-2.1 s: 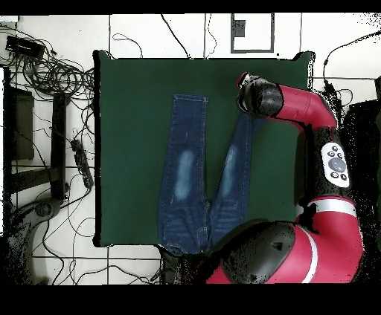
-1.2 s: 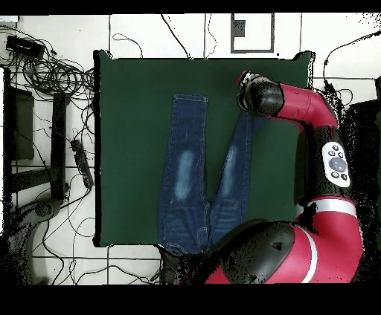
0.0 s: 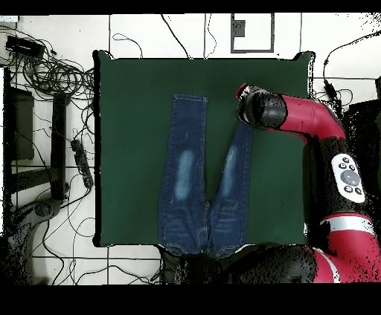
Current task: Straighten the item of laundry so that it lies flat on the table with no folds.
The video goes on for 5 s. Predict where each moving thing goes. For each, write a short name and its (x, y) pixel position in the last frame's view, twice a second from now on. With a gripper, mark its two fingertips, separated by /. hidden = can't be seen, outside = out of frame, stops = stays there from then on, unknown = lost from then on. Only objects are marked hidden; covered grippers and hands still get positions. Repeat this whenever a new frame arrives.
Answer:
gripper: (247, 90)/(256, 97) (253, 95)/(262, 102) (250, 97)/(259, 103) (245, 98)/(254, 104) (243, 99)/(252, 105) (246, 102)/(248, 103) (247, 103)/(247, 103) (248, 102)/(248, 102) (253, 102)/(253, 102) (260, 104)/(260, 104) (274, 107)/(276, 109)

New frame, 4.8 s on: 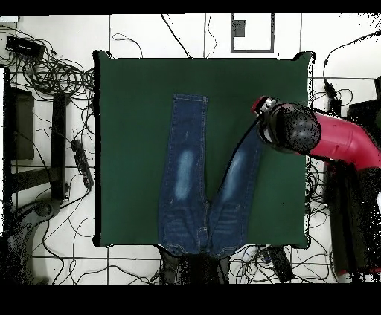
gripper: (272, 108)/(273, 108) (280, 103)/(289, 111) (279, 101)/(288, 109) (269, 97)/(279, 105) (257, 94)/(267, 101) (258, 98)/(258, 98) (259, 97)/(259, 97) (265, 94)/(265, 94) (258, 100)/(261, 102) (248, 104)/(257, 111) (244, 108)/(253, 114)

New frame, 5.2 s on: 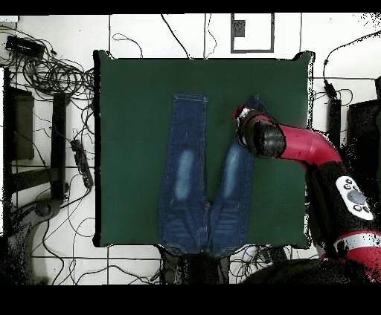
gripper: (243, 109)/(252, 115) (242, 109)/(251, 115) (243, 107)/(251, 113) (245, 105)/(253, 111) (248, 100)/(256, 107) (251, 100)/(259, 106) (253, 102)/(261, 109) (256, 100)/(263, 107) (262, 102)/(262, 102) (262, 102)/(262, 102) (259, 99)/(259, 99)

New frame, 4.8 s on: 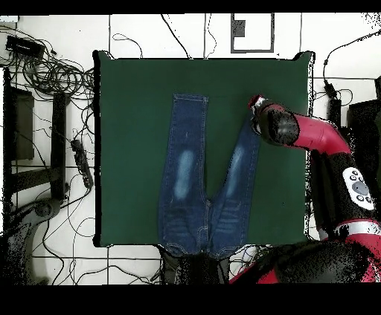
blue jeans: (210, 182) (208, 181) (206, 181) (206, 181) (206, 181) (205, 181) (204, 181) (203, 181) (202, 181) (204, 181) (208, 183)
gripper: (261, 102)/(261, 102) (255, 96)/(255, 96) (251, 95)/(251, 95) (254, 95)/(254, 95) (255, 96)/(255, 96) (249, 96)/(249, 96) (240, 97)/(240, 97) (231, 97)/(231, 97) (227, 97)/(227, 97) (231, 98)/(231, 98) (268, 101)/(268, 101)

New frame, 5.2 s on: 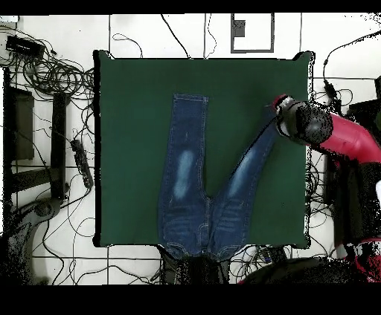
gripper: (285, 106)/(285, 106) (292, 100)/(300, 109) (291, 90)/(299, 99) (291, 79)/(300, 88) (278, 72)/(288, 81) (268, 75)/(278, 83) (260, 83)/(269, 90) (250, 91)/(258, 98) (254, 91)/(263, 98) (283, 90)/(291, 97) (289, 96)/(289, 96)

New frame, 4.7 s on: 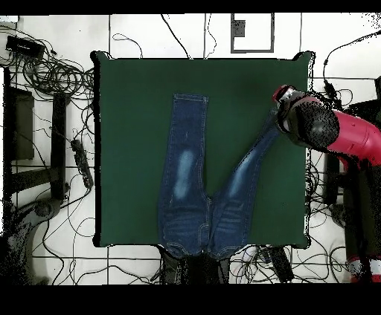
gripper: (290, 94)/(291, 95) (286, 97)/(286, 97) (282, 99)/(282, 99) (280, 98)/(280, 98) (278, 97)/(278, 97) (273, 100)/(273, 100) (270, 107)/(270, 107) (277, 116)/(277, 116) (284, 117)/(292, 125) (283, 116)/(291, 124) (278, 113)/(287, 120)

